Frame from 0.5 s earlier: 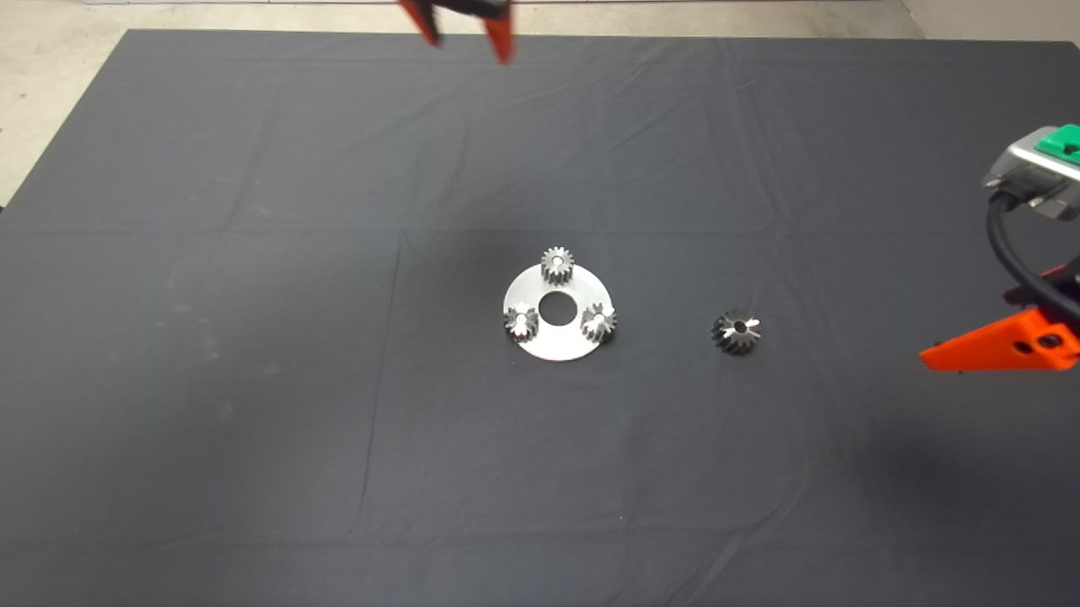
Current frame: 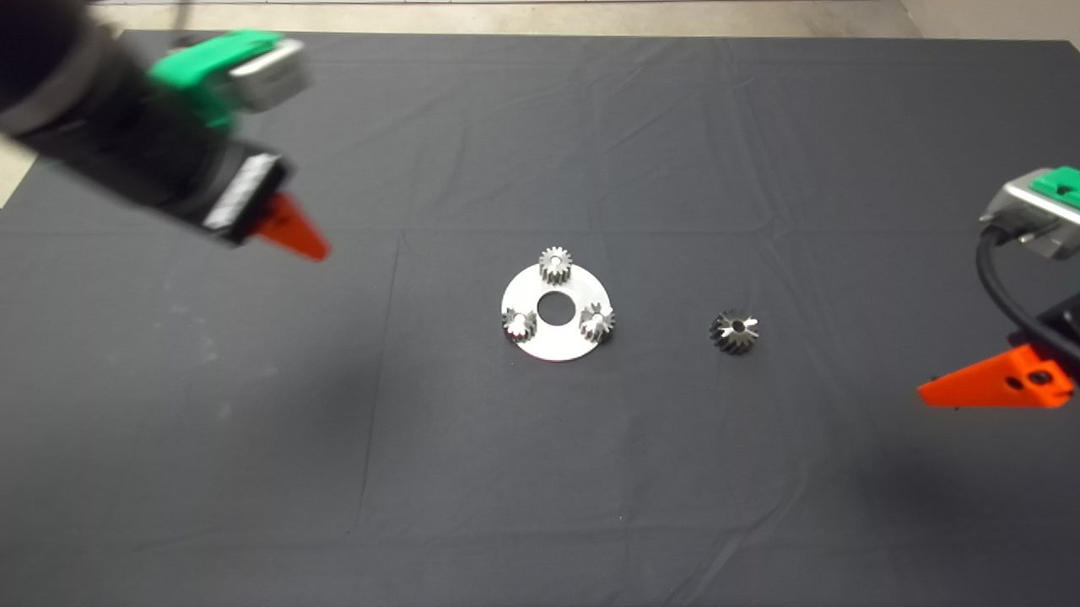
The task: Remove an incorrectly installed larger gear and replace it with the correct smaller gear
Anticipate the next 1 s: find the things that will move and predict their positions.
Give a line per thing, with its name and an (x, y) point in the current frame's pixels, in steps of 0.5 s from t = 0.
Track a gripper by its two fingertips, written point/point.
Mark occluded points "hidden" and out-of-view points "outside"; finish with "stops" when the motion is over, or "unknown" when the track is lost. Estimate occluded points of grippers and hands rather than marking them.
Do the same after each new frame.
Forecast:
robot's left gripper: (231, 233)/(299, 253) (155, 375)/(241, 403) (170, 387)/(267, 418)
robot's right gripper: (932, 388)/(1016, 344) (917, 405)/(1005, 360) (908, 423)/(994, 372)

